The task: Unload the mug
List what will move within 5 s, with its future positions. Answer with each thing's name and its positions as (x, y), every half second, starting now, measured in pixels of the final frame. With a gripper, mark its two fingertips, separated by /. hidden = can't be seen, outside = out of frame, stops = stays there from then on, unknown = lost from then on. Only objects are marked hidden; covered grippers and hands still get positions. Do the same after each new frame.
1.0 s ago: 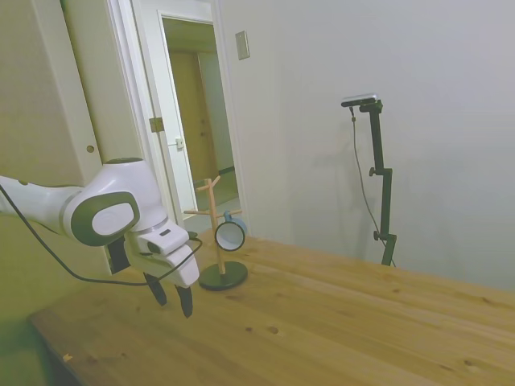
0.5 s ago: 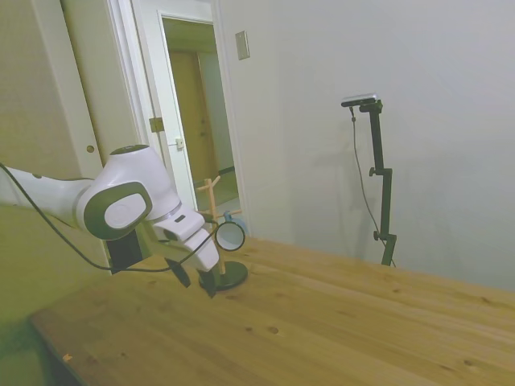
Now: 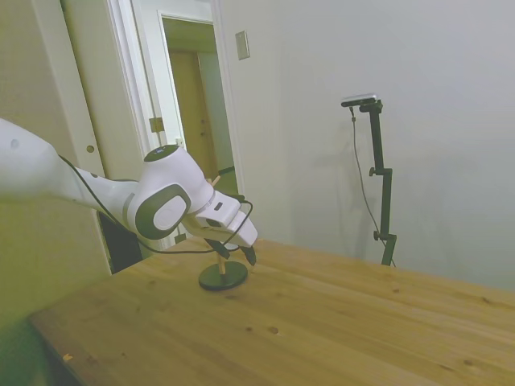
blue enamel mug: (231, 233) (231, 233) (231, 233) (230, 233) (230, 232) (230, 233) (229, 232) (234, 230) (260, 245) (270, 282) (244, 304)
gripper: (249, 266)/(225, 260) (258, 247)/(234, 243) (258, 242)/(234, 239) (259, 238)/(235, 236) (257, 237)/(233, 235) (246, 235)/(234, 234) (242, 236)/(240, 235) (246, 232)/(245, 232) (276, 241)/(276, 241) (281, 299)/(281, 299) (255, 309)/(255, 309)

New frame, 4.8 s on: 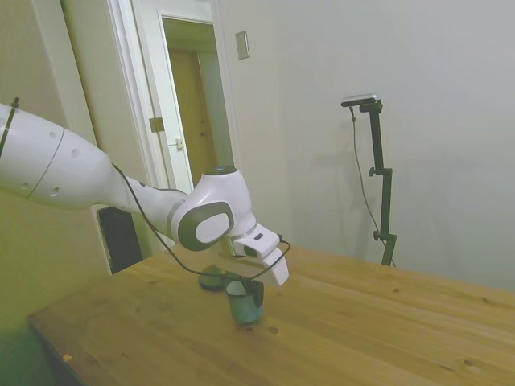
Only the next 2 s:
blue enamel mug: (245, 302) (242, 307) (240, 313) stops
gripper: (258, 304)/(258, 304) (254, 313)/(254, 313) (253, 317)/(253, 317) (254, 322)/(250, 320) (252, 290)/(238, 285)

